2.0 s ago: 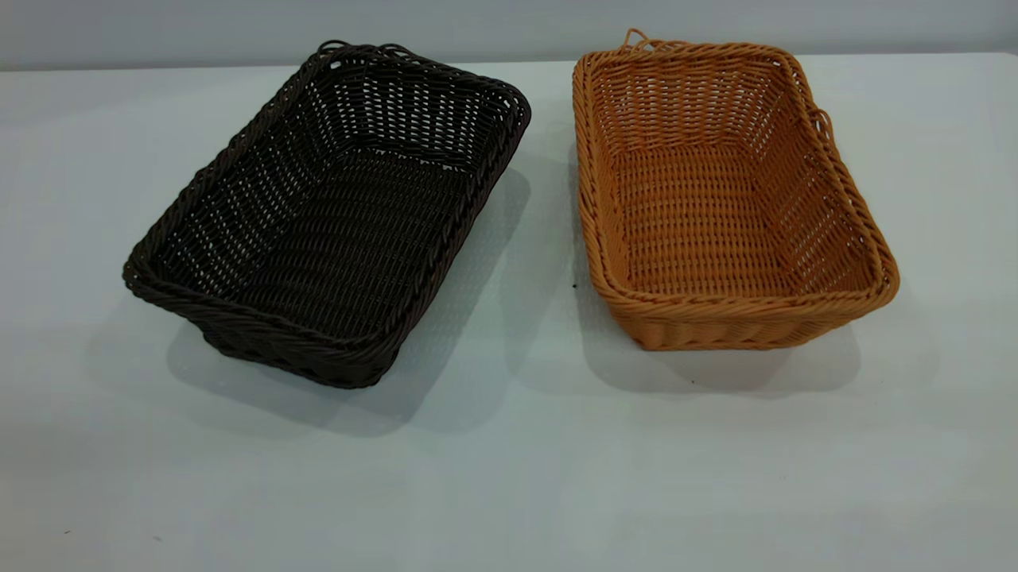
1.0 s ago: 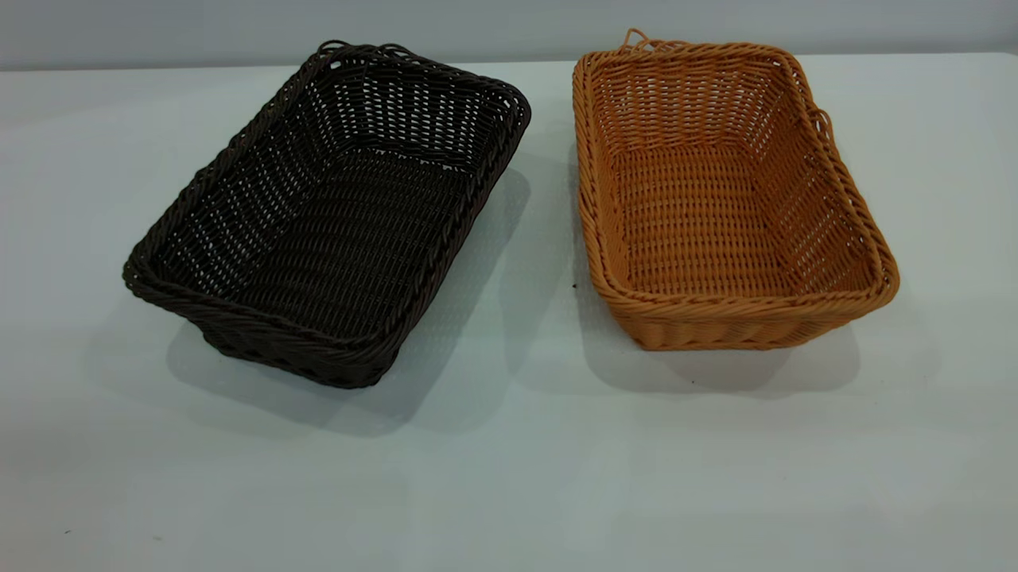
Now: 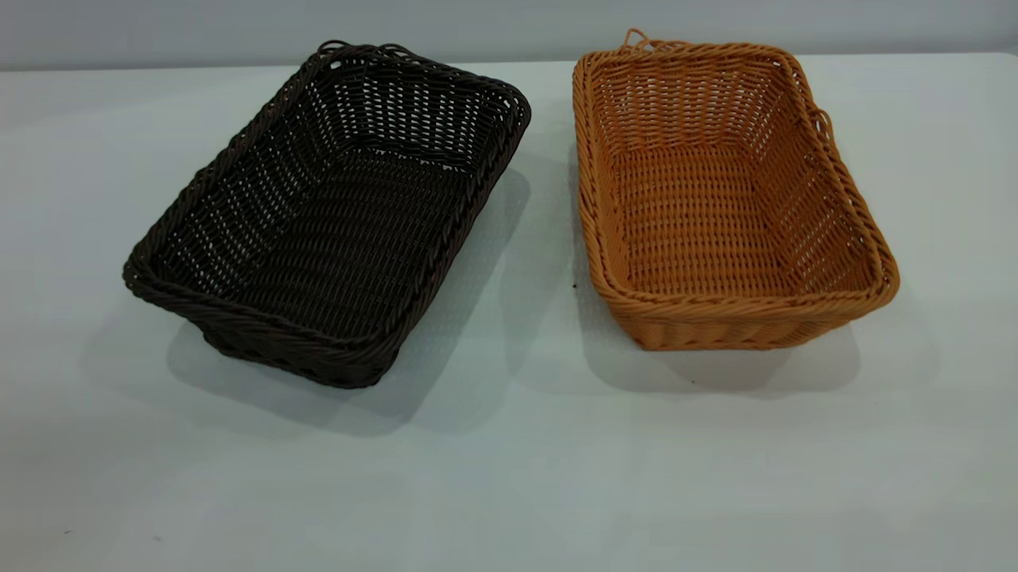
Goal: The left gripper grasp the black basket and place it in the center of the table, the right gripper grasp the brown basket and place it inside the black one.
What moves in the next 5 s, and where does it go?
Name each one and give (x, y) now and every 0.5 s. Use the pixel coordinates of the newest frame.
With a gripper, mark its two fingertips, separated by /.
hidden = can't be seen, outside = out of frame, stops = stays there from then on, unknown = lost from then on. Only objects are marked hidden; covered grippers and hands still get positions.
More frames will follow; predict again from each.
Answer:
brown wicker basket: (724, 195) (724, 195) (724, 195) (724, 195) (724, 195) (724, 195) (721, 193) (721, 192) (721, 192) (718, 186) (717, 129)
robot's left gripper: outside outside outside outside outside (47, 5)/outside (155, 117)/(220, 106) (215, 104)/(275, 97) (225, 139)/(282, 138) (236, 225)/(281, 226) (250, 223)/(272, 225)
robot's right gripper: outside outside (818, 239)/(887, 304) (548, 329)/(606, 419) (577, 270)/(614, 347) (683, 279)/(707, 346) (699, 285)/(716, 338) (685, 286)/(702, 339) (684, 285)/(701, 338) (687, 289)/(702, 333) (709, 300)/(712, 308)

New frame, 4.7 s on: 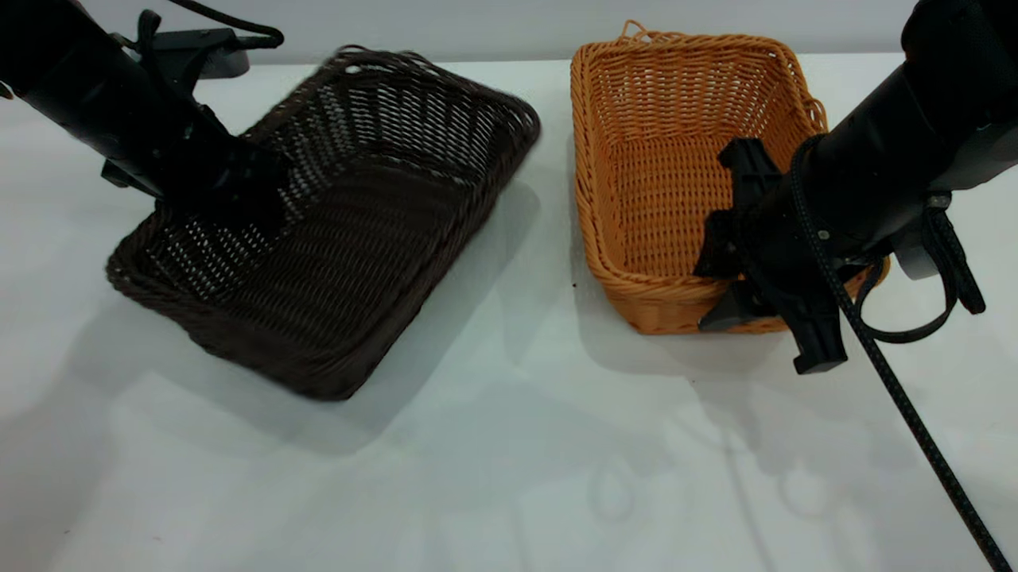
black wicker basket: (326, 222) (342, 243) (358, 264) (491, 267) (515, 275) (523, 285) (523, 288) (523, 288) (523, 288) (517, 284) (513, 280)
brown wicker basket: (717, 183) (717, 99) (716, 16) (685, 4) (684, 0) (683, 0) (654, 18) (589, 97) (530, 180) (510, 220) (507, 241)
robot's left gripper: (246, 224)/(273, 224) (251, 223)/(272, 226) (315, 204)/(330, 214) (487, 195)/(495, 211) (500, 203)/(508, 220) (503, 164)/(521, 199) outside outside stops
robot's right gripper: (696, 299)/(704, 324) (733, 268)/(735, 276) (795, 77)/(798, 85) (826, 16)/(831, 23) outside outside (845, 19)/(850, 26) (747, 100)/(753, 105) (744, 134)/(751, 137) (708, 202)/(716, 206) (688, 210)/(710, 222)

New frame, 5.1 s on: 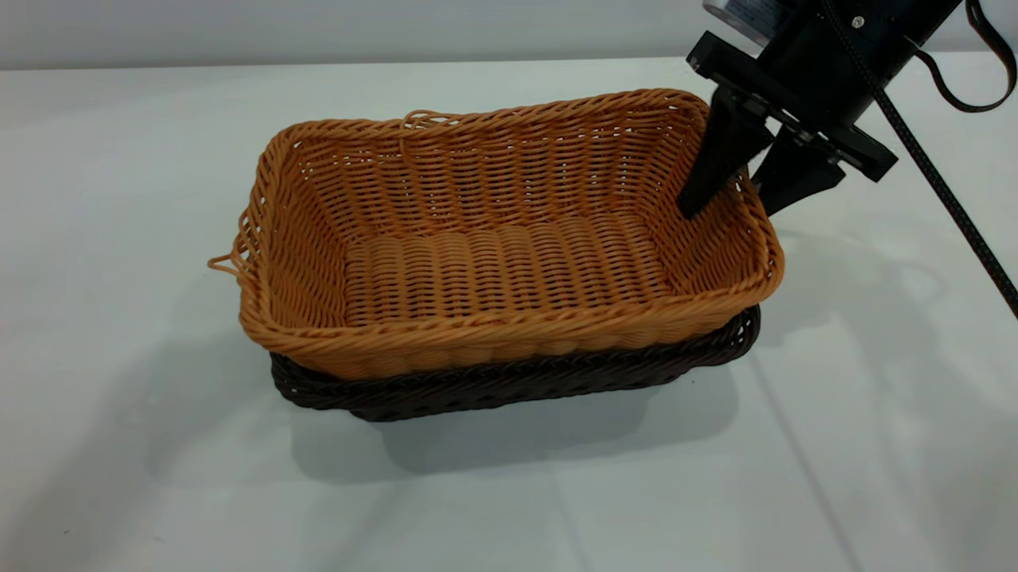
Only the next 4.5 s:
robot's right gripper: (681, 207)/(713, 224) (687, 157)/(735, 181) outside outside stops

